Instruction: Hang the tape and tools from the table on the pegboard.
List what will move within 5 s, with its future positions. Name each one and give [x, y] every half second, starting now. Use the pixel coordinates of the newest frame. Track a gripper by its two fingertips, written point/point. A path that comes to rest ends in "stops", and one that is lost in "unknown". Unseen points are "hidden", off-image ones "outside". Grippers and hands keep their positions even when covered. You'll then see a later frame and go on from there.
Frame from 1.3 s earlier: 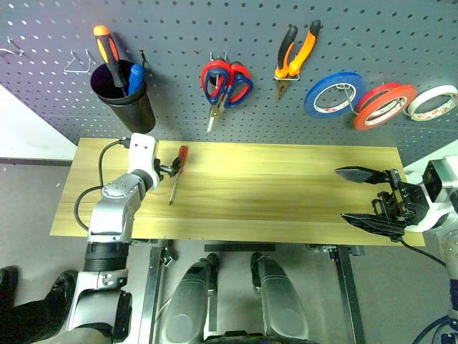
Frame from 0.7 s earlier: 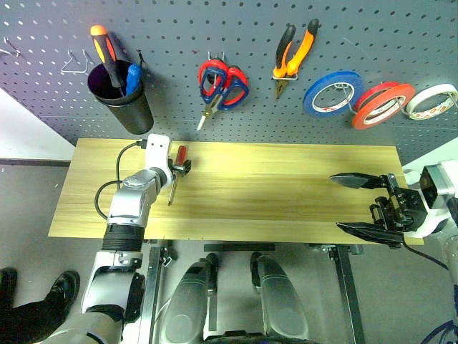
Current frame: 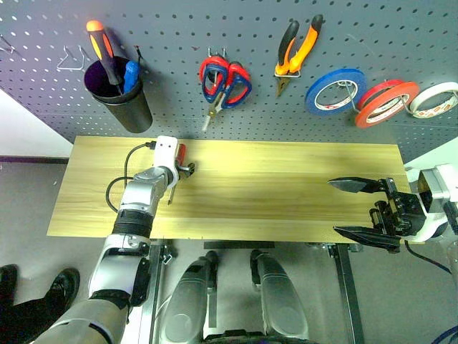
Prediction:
red-handled screwdriver: [177, 167] [177, 167] [179, 199] [193, 170] [200, 115] [195, 65] [181, 20] [159, 14] [146, 20] [145, 33] [149, 50]
left gripper: [169, 165]/[193, 166] [175, 164]/[181, 165] [177, 193]/[185, 195] [191, 165]/[200, 172] [197, 110]/[206, 121] [192, 60]/[204, 73] [184, 11]/[198, 20] [169, 0]/[185, 2] [152, 0]/[169, 0] [144, 27]/[160, 30] [146, 51]/[168, 61]
right gripper: [327, 182]/[333, 228] [329, 181]/[333, 226] [333, 178]/[337, 222] [339, 170]/[342, 211] [346, 160]/[350, 202] [351, 152]/[354, 194] [352, 150]/[355, 191] [352, 150]/[355, 189] [347, 153]/[350, 190] stops

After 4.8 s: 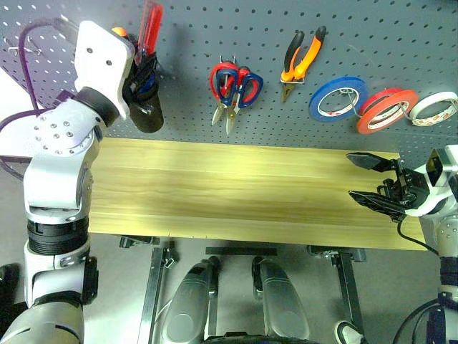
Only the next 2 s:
red-handled screwdriver: [147, 42] [150, 52] [151, 57] [152, 61] [153, 64]
left gripper: [140, 48]/[156, 53] [170, 60]/[193, 75] [210, 73]/[236, 97] [239, 95]/[265, 125] [222, 150]/[243, 174]
right gripper: [346, 155]/[348, 192] [345, 156]/[346, 193] [344, 158]/[345, 195] [342, 160]/[342, 195] [339, 163]/[335, 193]

